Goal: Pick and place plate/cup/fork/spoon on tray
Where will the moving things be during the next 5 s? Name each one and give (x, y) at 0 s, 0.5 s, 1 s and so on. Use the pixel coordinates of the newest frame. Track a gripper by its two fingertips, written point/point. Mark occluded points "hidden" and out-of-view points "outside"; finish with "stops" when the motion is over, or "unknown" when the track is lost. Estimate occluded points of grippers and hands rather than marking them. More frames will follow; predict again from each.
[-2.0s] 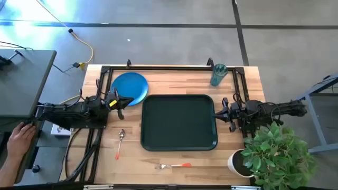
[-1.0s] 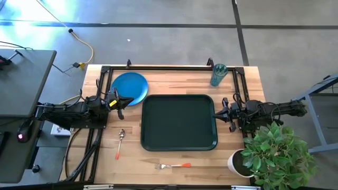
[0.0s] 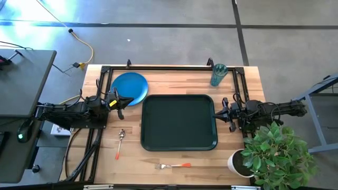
robot's left gripper: (134, 99)/(134, 99) (134, 99)/(134, 99) (134, 99)/(134, 99) (131, 93)/(131, 93) (132, 94)/(132, 94) (134, 98)/(134, 98) (132, 88)/(133, 91) (124, 76)/(127, 78) (122, 73)/(126, 74) (124, 70)/(130, 72) (123, 73)/(128, 76)
robot's right gripper: (213, 116)/(213, 116) (213, 116)/(213, 116) (213, 116)/(213, 116) (213, 113)/(213, 113) (213, 105)/(213, 105) (212, 101)/(212, 101) (210, 102)/(210, 102) (215, 94)/(215, 94) (213, 91)/(215, 89) (211, 93)/(215, 91) (210, 95)/(213, 92)

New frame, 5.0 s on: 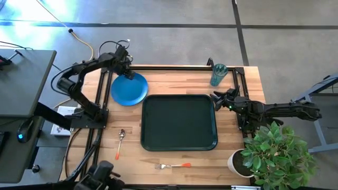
blue plate: (129, 89) (128, 84) (130, 87) (130, 87) (129, 87) (131, 89) (130, 92) (133, 92) (137, 90) (138, 89) (134, 86)
robot's left gripper: (123, 73)/(128, 76) (121, 75)/(126, 78) (121, 73)/(126, 76) (120, 72)/(125, 74) (121, 75)/(126, 78) (121, 75)/(126, 77) (124, 77)/(129, 79) (125, 78)/(128, 80) (126, 79)/(126, 79) (127, 78)/(127, 78) (133, 80)/(133, 80)

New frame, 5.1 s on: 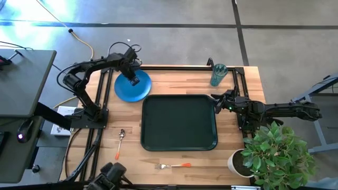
blue plate: (133, 85) (133, 85) (133, 85) (133, 85) (133, 85) (143, 92) (155, 100) (167, 109) (173, 117) (176, 117) (177, 116)
robot's left gripper: (133, 78)/(133, 78) (126, 80)/(128, 82) (133, 90)/(134, 93) (133, 96)/(134, 101) (132, 97)/(133, 102) (133, 98)/(134, 100) (143, 95)/(143, 96) (158, 119)/(158, 119) (165, 129)/(165, 129) (168, 127)/(167, 131) (166, 122)/(167, 128)

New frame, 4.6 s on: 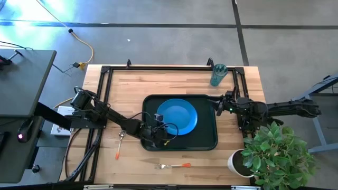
spoon with orange handle: (120, 144) (120, 144) (120, 144) hidden hidden hidden hidden hidden (149, 117) stops
robot's left gripper: (169, 127)/(168, 131) (165, 123)/(166, 129) (144, 125)/(147, 130) (118, 135)/(122, 137) (118, 139)/(121, 141) (119, 140)/(121, 141) (126, 131)/(126, 131) (151, 111)/(151, 111) (150, 114)/(151, 114) (148, 115)/(150, 115) (166, 130)/(167, 132)
robot's right gripper: (207, 100)/(209, 98) (208, 103)/(209, 100) (208, 107)/(209, 104) (208, 110)/(209, 106) (208, 109)/(209, 106) (208, 109)/(209, 106) (208, 109)/(209, 106) (208, 108)/(209, 105) (208, 109)/(209, 106) (208, 109)/(208, 106) (204, 112)/(205, 109)

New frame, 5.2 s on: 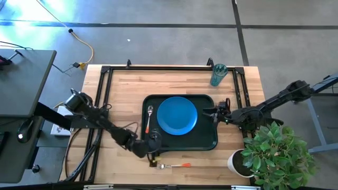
fork with orange handle: (173, 166) (173, 166) (173, 166) (173, 166) (172, 167) (162, 161) (153, 144) (152, 123) (153, 118) stops
robot's left gripper: (171, 147)/(171, 150) (172, 163)/(172, 165) (174, 165)/(172, 171) (172, 164)/(171, 169) (170, 166)/(169, 166) (165, 162)/(165, 162) (152, 144)/(151, 144) (150, 122)/(149, 122) (154, 115)/(153, 115) (154, 121)/(153, 121) (157, 117)/(156, 117)
robot's right gripper: (201, 114)/(202, 110) (191, 121)/(193, 116) (189, 121)/(192, 116) (189, 121)/(192, 116) (189, 121)/(192, 116) (190, 122)/(192, 117) (190, 121)/(192, 116) (190, 118)/(193, 113) (189, 110)/(193, 105) stops

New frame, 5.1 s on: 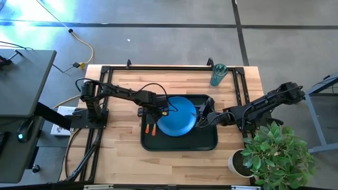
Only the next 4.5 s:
robot's left gripper: (157, 116)/(156, 117) (157, 114)/(156, 114) (155, 114)/(154, 114) (157, 110)/(156, 111) (172, 89)/(172, 90) (182, 69)/(183, 71) (198, 64)/(201, 69) (210, 55)/(214, 58) (211, 63)/(215, 67) (211, 68)/(214, 73)
robot's right gripper: (191, 113)/(194, 107) (191, 113)/(194, 107) (191, 113)/(194, 107) (192, 108)/(196, 103) (202, 100)/(207, 96) (221, 81)/(227, 79) (225, 77)/(231, 76) (228, 80)/(234, 79) (231, 78)/(236, 79) (228, 78)/(234, 77)

